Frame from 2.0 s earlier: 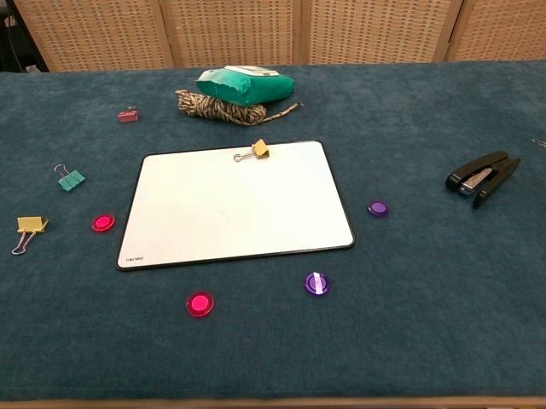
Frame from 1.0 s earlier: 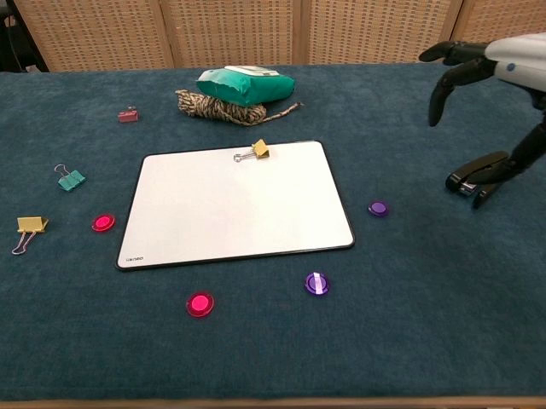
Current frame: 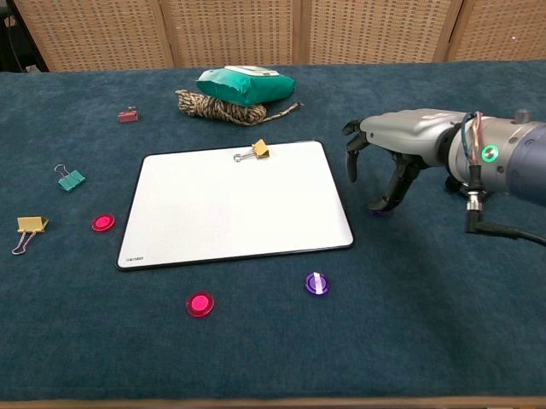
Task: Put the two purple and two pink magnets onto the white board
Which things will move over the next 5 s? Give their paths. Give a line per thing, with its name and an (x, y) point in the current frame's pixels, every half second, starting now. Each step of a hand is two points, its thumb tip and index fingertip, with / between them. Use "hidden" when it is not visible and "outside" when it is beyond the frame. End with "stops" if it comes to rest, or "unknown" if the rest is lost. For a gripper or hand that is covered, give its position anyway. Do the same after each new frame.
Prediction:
purple round magnet: (378, 208) (378, 208) (378, 208) (380, 204) (340, 180) (289, 173) (278, 185) stops
right robot hand: (370, 206)/(353, 181) (378, 217)/(362, 194) (381, 220)/(367, 199) (382, 214)/(373, 199) (344, 191)/(333, 176) (295, 181)/(279, 154) (297, 187)/(266, 132) (336, 206)/(300, 160) (370, 274)/(337, 239) (353, 287)/(330, 253) (342, 298)/(321, 264)

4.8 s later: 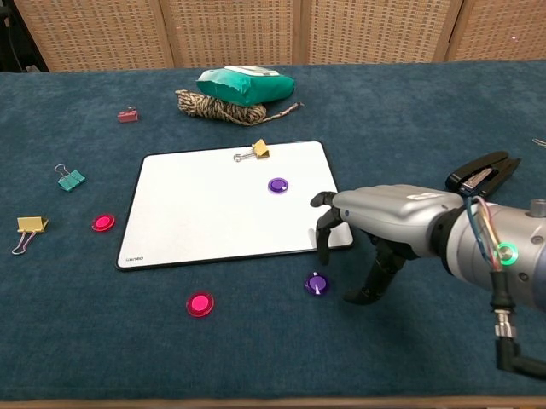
purple round magnet: (317, 284) (317, 284) (317, 284) (318, 289) (314, 287) (298, 250) (282, 210) (274, 207) (272, 207) (272, 214) (272, 214)
right robot hand: (346, 297)/(324, 262) (338, 299)/(317, 266) (334, 300)/(314, 269) (329, 300)/(318, 275) (324, 297)/(317, 274) (308, 259)/(303, 238) (292, 219)/(288, 199) (283, 215)/(280, 197) (281, 214)/(278, 198) (279, 202)/(263, 179) (348, 158)/(314, 101)

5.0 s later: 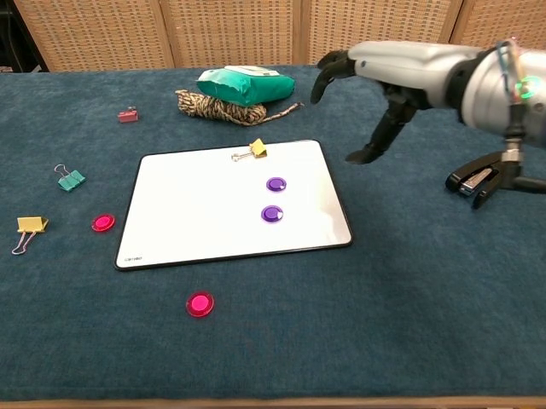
pink round magnet: (200, 303) (200, 303) (200, 303) (200, 303) (200, 303) (200, 303) (200, 303) (200, 303) (200, 303) (198, 302) (194, 280)
left robot hand: outside outside (18, 298)/(105, 193) (92, 328)/(174, 249) (145, 330)/(203, 274) (169, 327)/(215, 282) (178, 325)/(217, 287) (183, 325)/(217, 291) (189, 321)/(218, 291) (188, 316)/(212, 291) (185, 292)/(206, 270)

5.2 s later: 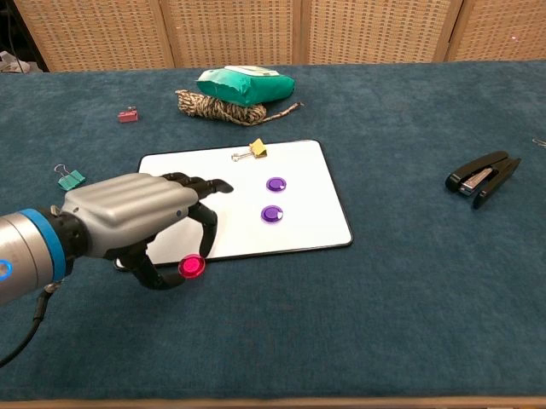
pink round magnet: (191, 266) (182, 210) (190, 210) (191, 212) stops
pink round magnet: hidden (103, 222) (103, 222) (103, 222) (103, 222) (103, 222) (103, 222) (103, 222) (103, 223) (112, 209) (137, 175)
left robot hand: (183, 278)/(203, 256) (176, 222)/(191, 202) (184, 221)/(198, 201) (174, 218)/(189, 195) (137, 213)/(158, 183) (89, 227)/(113, 193) (90, 237)/(113, 202) (93, 236)/(113, 209) (96, 235)/(113, 213) (108, 220)/(122, 201) (135, 187)/(146, 168)

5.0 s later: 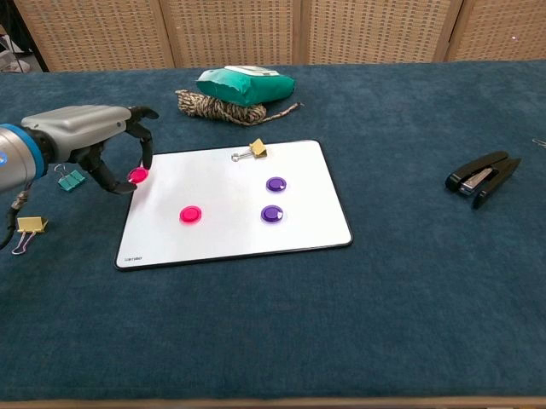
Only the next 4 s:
pink round magnet: (137, 175) (183, 169) (206, 176) (204, 179) (200, 182) (200, 186) stops
left robot hand: (135, 187)/(146, 168) (180, 180)/(190, 162) (205, 187)/(213, 170) (203, 189)/(211, 172) (198, 191)/(207, 174) (194, 194)/(209, 167) (186, 158)/(208, 89) (55, 130)/(78, 13) outside

